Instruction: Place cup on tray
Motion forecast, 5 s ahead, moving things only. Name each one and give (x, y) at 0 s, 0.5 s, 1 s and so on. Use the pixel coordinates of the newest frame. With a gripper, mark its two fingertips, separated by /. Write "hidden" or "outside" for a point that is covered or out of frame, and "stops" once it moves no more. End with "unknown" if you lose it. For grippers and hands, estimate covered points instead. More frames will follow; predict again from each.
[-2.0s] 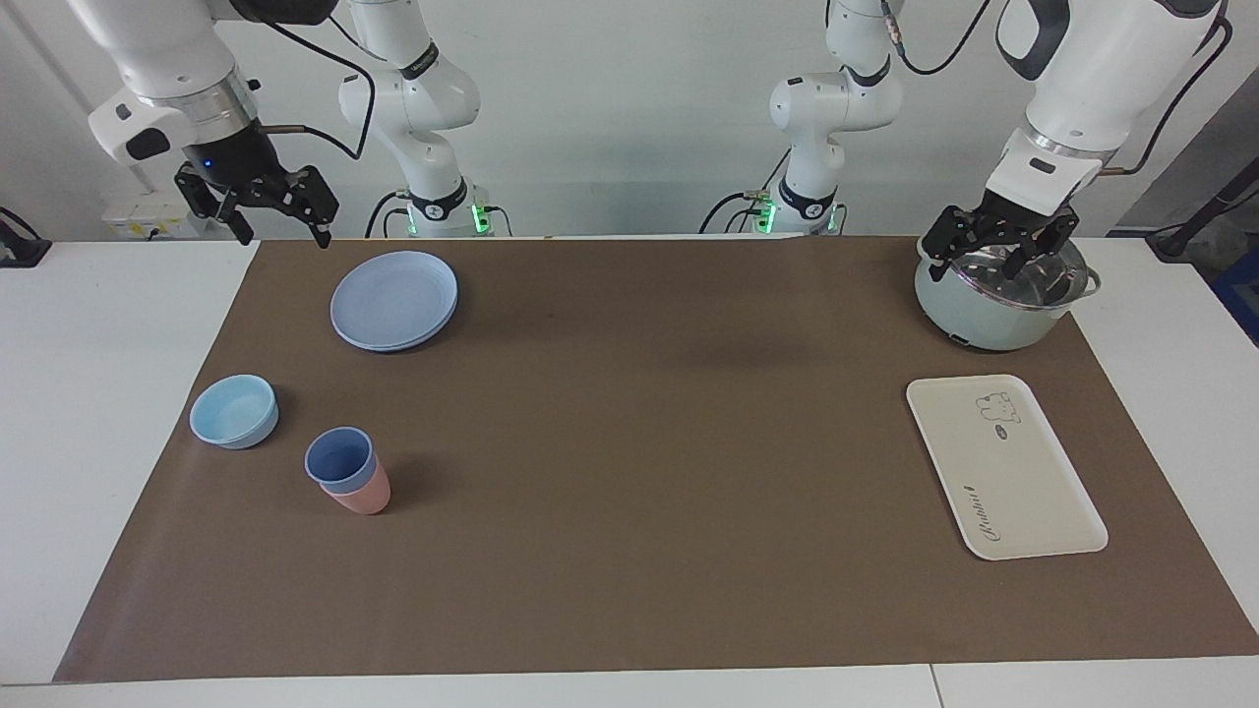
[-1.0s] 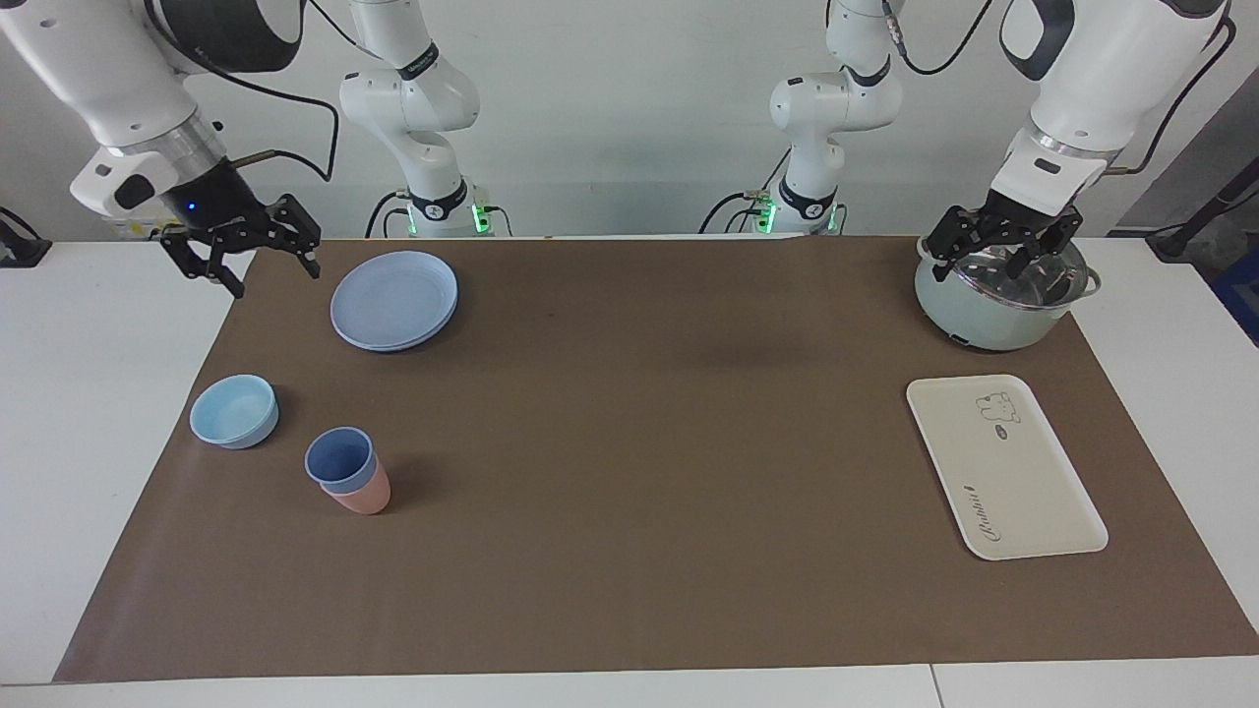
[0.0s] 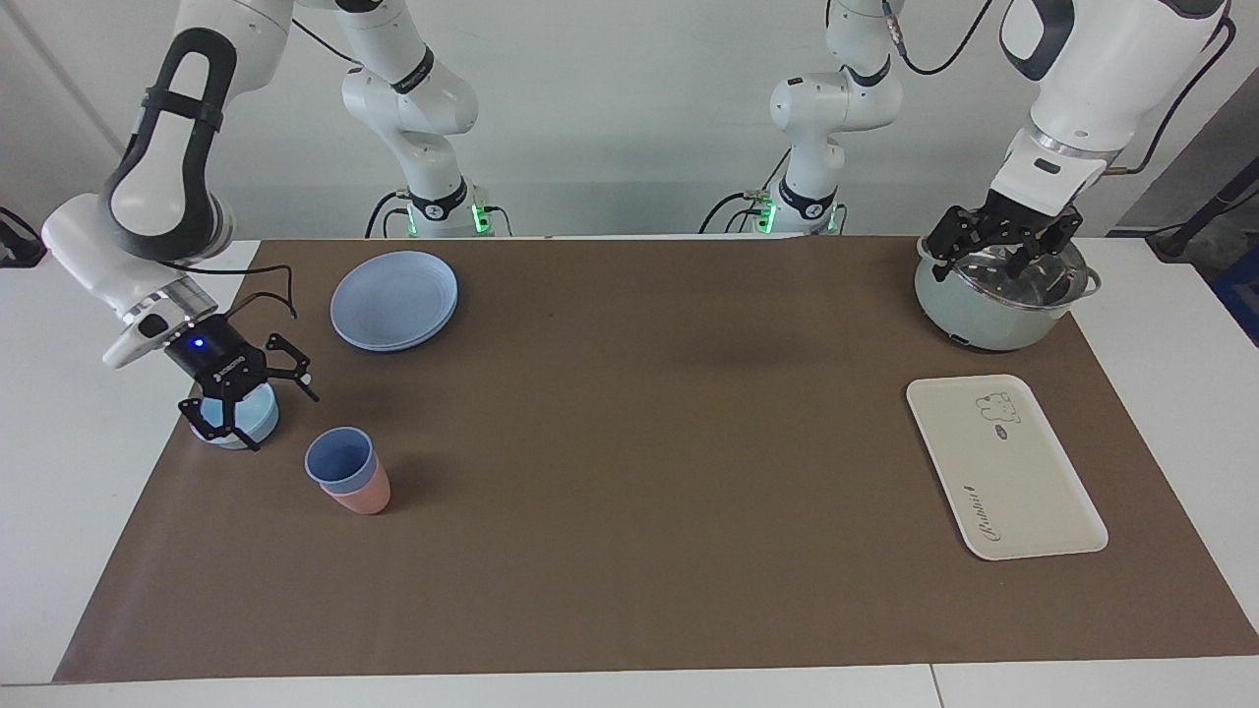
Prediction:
blue cup: (346, 468) (346, 468) (346, 468) (346, 468) (346, 468) (359, 464) (405, 442) (503, 418) (559, 401) (601, 384) (610, 377)
pink cup: (352, 478) (352, 478) (352, 478) (352, 478) (352, 478) (366, 475) (411, 457) (502, 434) (552, 417) (588, 398) (593, 389)
robot's left gripper: (943, 275)/(1011, 272) (943, 275)/(1011, 272) (943, 275)/(1011, 272) (943, 275)/(1010, 272) (943, 275)/(1010, 272) (943, 275)/(1010, 272) (933, 274)/(1000, 272) (888, 271)/(950, 275) (800, 291)/(847, 302) (693, 310)/(732, 325) (629, 351)/(662, 361)
robot's right gripper: (261, 447)/(316, 402) (274, 472)/(330, 428) (312, 491)/(361, 445) (326, 500)/(376, 455) (335, 501)/(382, 457) (335, 504)/(379, 464) (365, 485)/(417, 444) (480, 455)/(530, 417) (532, 436)/(578, 400) (574, 419)/(614, 382) (585, 407)/(622, 371)

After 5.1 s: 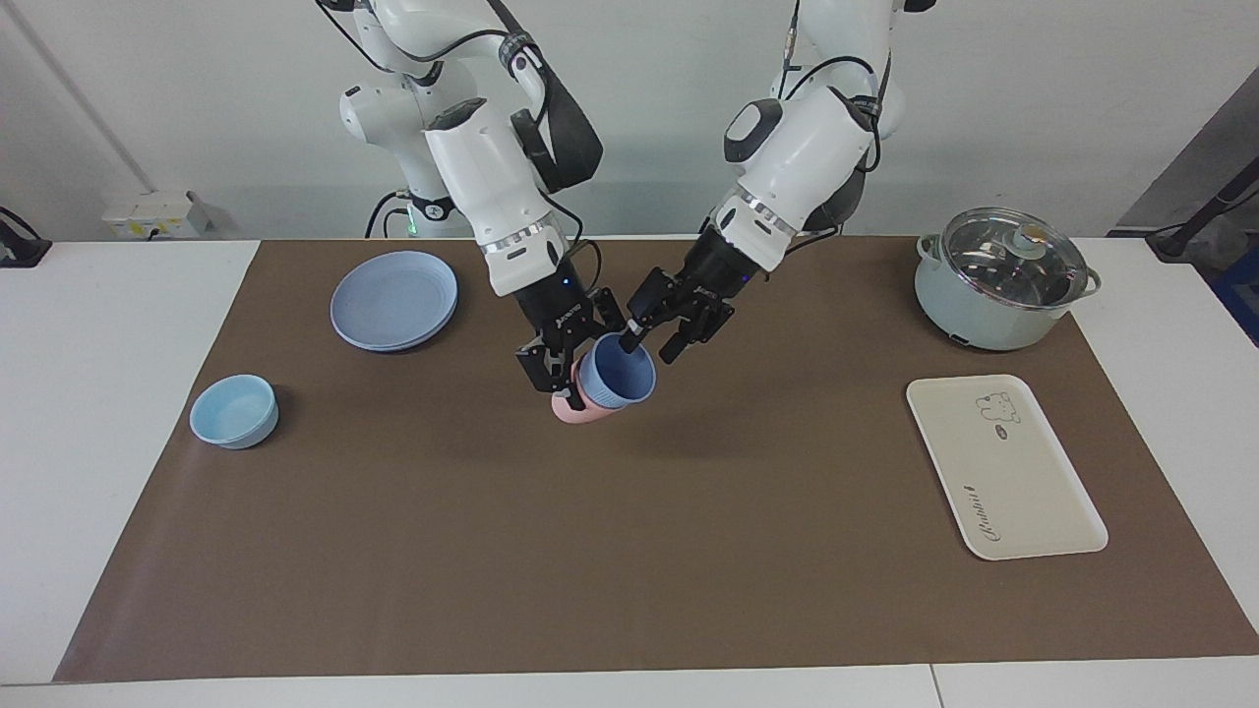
blue cup: (612, 376) (624, 365) (620, 359) (662, 363) (860, 388) (991, 412) (1006, 428) (1020, 444) (1027, 453) stops
pink cup: (594, 387) (603, 383) (601, 385) (601, 384) (561, 404) (514, 425) (483, 436) (453, 446) (390, 463) (346, 483) (343, 503)
robot's left gripper: (627, 354)/(658, 363) (635, 364)/(643, 366) (648, 354)/(654, 356) (709, 356)/(712, 357) (918, 392)/(921, 391) (1049, 387)/(1051, 387) (1050, 404)/(1052, 403) (1037, 438)/(1039, 437) (1047, 448)/(1068, 438) (1022, 391)/(1065, 380) (953, 320)/(1008, 315)
robot's right gripper: (592, 404)/(628, 368) (591, 404)/(627, 368) (589, 402)/(626, 366) (592, 404)/(628, 369) (546, 424)/(592, 389) (488, 450)/(542, 413) (488, 450)/(542, 413) (475, 455)/(530, 417) (326, 480)/(393, 443) (320, 511)/(380, 474) (313, 528)/(366, 491)

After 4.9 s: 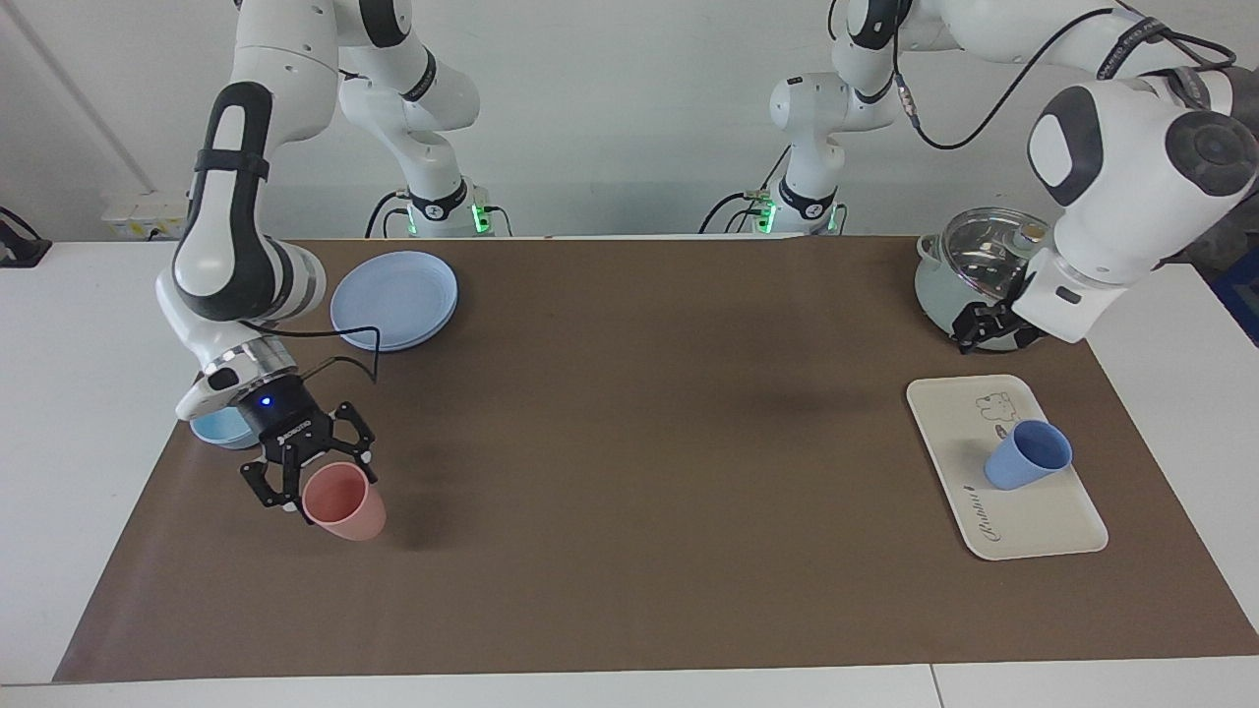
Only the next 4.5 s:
robot's left gripper: (959, 340)/(1013, 334) (952, 272)/(1009, 268) (931, 287)/(985, 284) (924, 280)/(985, 279) stops
robot's right gripper: (317, 524)/(372, 487) (334, 525)/(382, 490) (317, 523)/(377, 485) (297, 493)/(369, 458) (270, 476)/(345, 440) (251, 453)/(328, 422) (265, 407)/(340, 392) (258, 304)/(331, 299) (244, 270)/(320, 267) (253, 264)/(328, 260)

